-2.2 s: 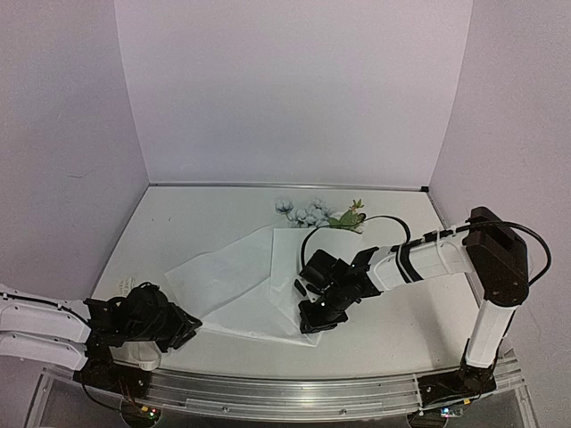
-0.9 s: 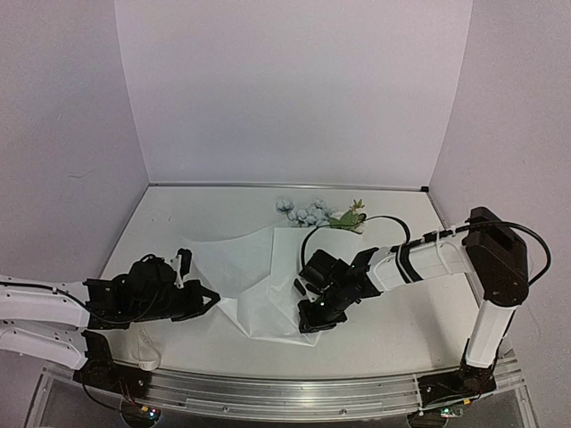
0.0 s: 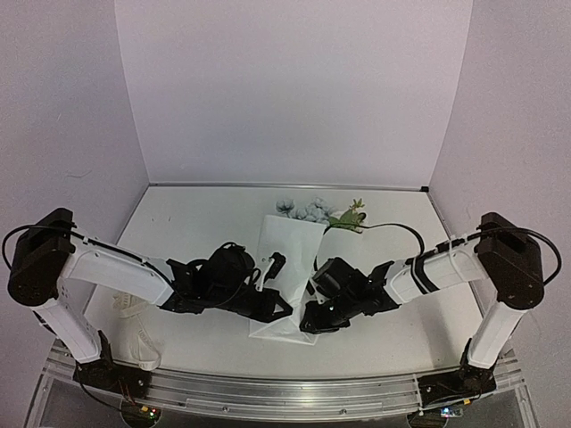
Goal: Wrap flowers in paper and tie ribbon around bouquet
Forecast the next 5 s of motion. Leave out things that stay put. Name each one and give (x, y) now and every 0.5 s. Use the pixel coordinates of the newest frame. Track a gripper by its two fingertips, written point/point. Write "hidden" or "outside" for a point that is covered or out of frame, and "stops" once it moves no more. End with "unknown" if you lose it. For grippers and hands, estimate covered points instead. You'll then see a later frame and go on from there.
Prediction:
left gripper: (293, 309)/(292, 313) (298, 309)/(297, 313) (302, 309)/(301, 313) (307, 309)/(305, 313) (306, 311)/(304, 315) (296, 315)/(294, 319) (285, 319)/(284, 324) stops
right gripper: (300, 327)/(304, 332) (315, 323)/(319, 327) (315, 306)/(318, 310) (314, 288)/(318, 293) (315, 278)/(318, 283) (316, 279)/(320, 283) (318, 279)/(321, 284) (318, 275)/(322, 279) (320, 273)/(324, 277) (324, 277)/(327, 280) (326, 279)/(329, 283)

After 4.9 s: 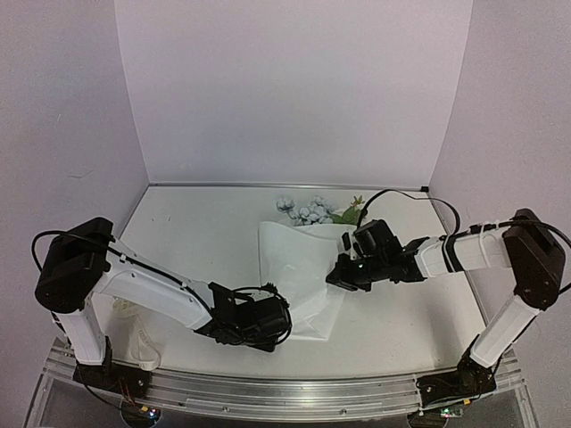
left gripper: (289, 318)/(287, 324) (288, 321)/(286, 326) (286, 323)/(284, 328) (285, 326)/(284, 331) (287, 332)/(285, 336) (288, 326)/(286, 330) (290, 330)/(288, 334) (291, 331)/(289, 335) (292, 331)/(290, 336) (292, 323)/(290, 327) (288, 307)/(286, 311)
right gripper: (326, 279)/(328, 283) (329, 280)/(332, 284) (333, 281)/(336, 285) (336, 282)/(339, 285) (336, 279)/(339, 284) (338, 282)/(341, 285) (339, 284)/(342, 287) (323, 298)/(327, 302) (317, 308)/(320, 313) stops

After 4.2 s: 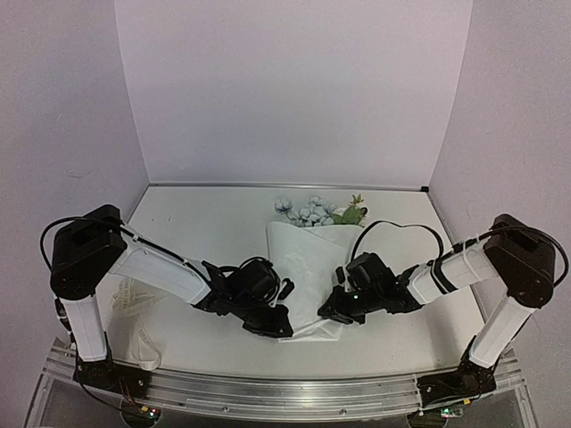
white wrapping paper: (311, 276) (313, 275) (315, 274) (317, 274) (317, 274) (317, 275) (320, 275) (325, 275) (323, 272) (320, 270) (304, 256)
bunch of artificial flowers: (318, 235) (323, 235) (328, 235) (332, 235) (332, 235) (332, 235) (333, 235) (334, 234) (333, 233) (332, 232) (328, 224)
left gripper: (294, 332)/(292, 336) (290, 315)/(288, 320) (286, 299)/(284, 303) (285, 281)/(283, 286) (287, 262)/(284, 266) (285, 239)/(281, 244) (277, 224)/(272, 230) (266, 221)/(259, 229) (264, 243)/(256, 250) (262, 265)/(253, 272) (224, 269)/(213, 277)
right gripper: (318, 312)/(321, 317) (317, 311)/(321, 316) (317, 311)/(321, 315) (317, 310)/(320, 315) (317, 310)/(320, 315) (317, 310)/(320, 315) (324, 303)/(334, 310) (340, 289)/(362, 300) (341, 282)/(359, 292) (342, 275)/(356, 284) (323, 268)/(333, 273)

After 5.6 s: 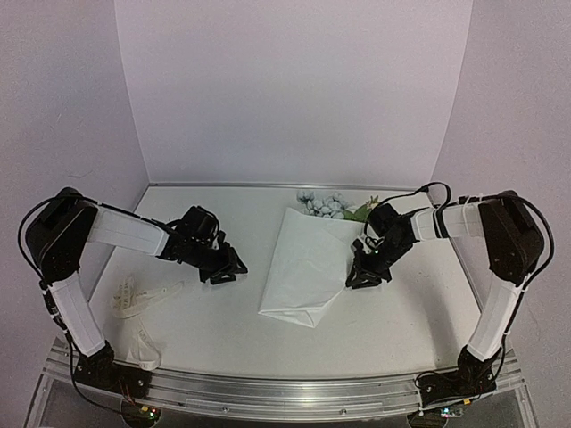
cream printed ribbon: (140, 319) (140, 319) (140, 319) (140, 319) (148, 312) (172, 299) (197, 289) (200, 288) (209, 290) (236, 299) (242, 300)
left gripper: (247, 270)/(236, 279) (197, 288)/(186, 300) (146, 307)/(136, 321) (127, 313)/(119, 326) (167, 275)/(162, 283) (226, 233)/(223, 238) (261, 226)/(258, 230) (262, 222)/(256, 228) (251, 222)/(236, 236) (198, 276)/(184, 291) (198, 289)/(184, 304)
right gripper: (346, 284)/(352, 288) (347, 279)/(361, 285) (348, 274)/(370, 282) (348, 272)/(373, 281) (339, 274)/(361, 284) (307, 272)/(331, 286) (256, 266)/(286, 285) (246, 254)/(268, 273) (300, 250)/(306, 261) (350, 267)/(352, 276) (360, 270)/(361, 279)

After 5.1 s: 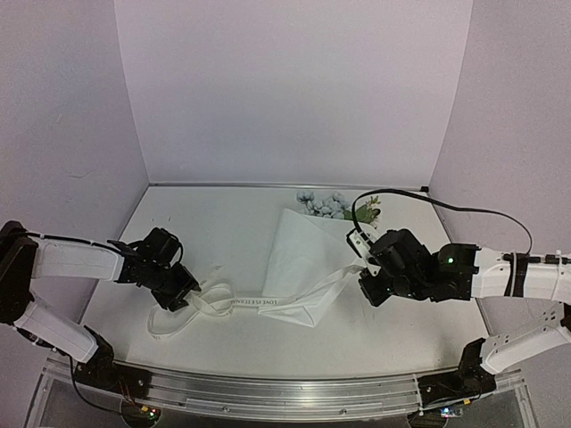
cream printed ribbon: (242, 300) (246, 295) (257, 282) (270, 268) (276, 276) (279, 289) (282, 303) (284, 309) stops
left gripper: (201, 290)/(187, 304) (197, 263)/(193, 275) (157, 241)/(153, 251) (108, 221)/(103, 229) (106, 222)/(95, 237) (116, 229)/(97, 253) (126, 236)/(99, 268) (169, 236)/(142, 263) (241, 229)/(220, 242) (268, 244)/(252, 252) (287, 249)/(275, 256)
right gripper: (360, 270)/(360, 279) (366, 255)/(364, 264) (409, 236)/(405, 243) (460, 215)/(455, 220) (468, 227)/(474, 229) (466, 247)/(484, 246) (463, 267)/(495, 263) (430, 269)/(465, 270) (371, 258)/(400, 272) (350, 256)/(377, 274) (338, 260)/(360, 275)

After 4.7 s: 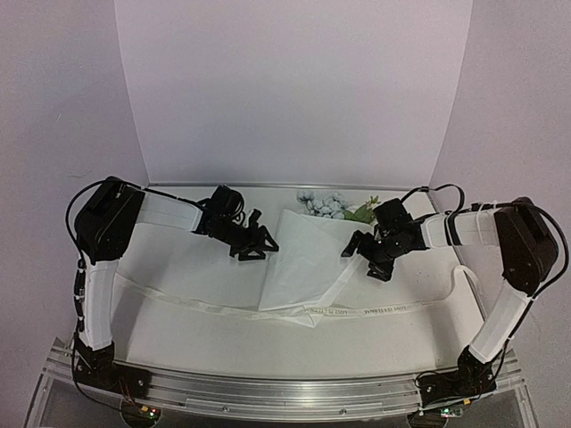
white wrapping paper: (310, 263) (314, 262) (311, 256) (307, 250) (303, 253) (302, 261) (301, 269) (302, 277) (304, 286) (305, 292) (305, 292)
bunch of artificial flowers: (328, 227) (330, 226) (325, 222) (325, 218) (325, 221) (322, 227) (318, 233) (318, 239) (317, 245) stops
left gripper: (278, 250)/(265, 257) (293, 249)/(282, 255) (292, 248)/(279, 255) (280, 246)/(263, 254) (270, 256)/(253, 266) (264, 261)/(247, 271) (256, 265)/(238, 276) (217, 265)/(198, 285) (178, 265)/(159, 293) (148, 262)/(126, 296) (141, 254)/(118, 285)
right gripper: (342, 256)/(368, 275) (335, 262)/(354, 275) (333, 256)/(345, 261) (332, 248)/(343, 251) (329, 251)/(337, 251) (329, 257)/(339, 257) (329, 263)/(340, 264) (332, 267)/(347, 275) (335, 271)/(354, 287) (347, 277)/(370, 297) (372, 285)/(402, 301)

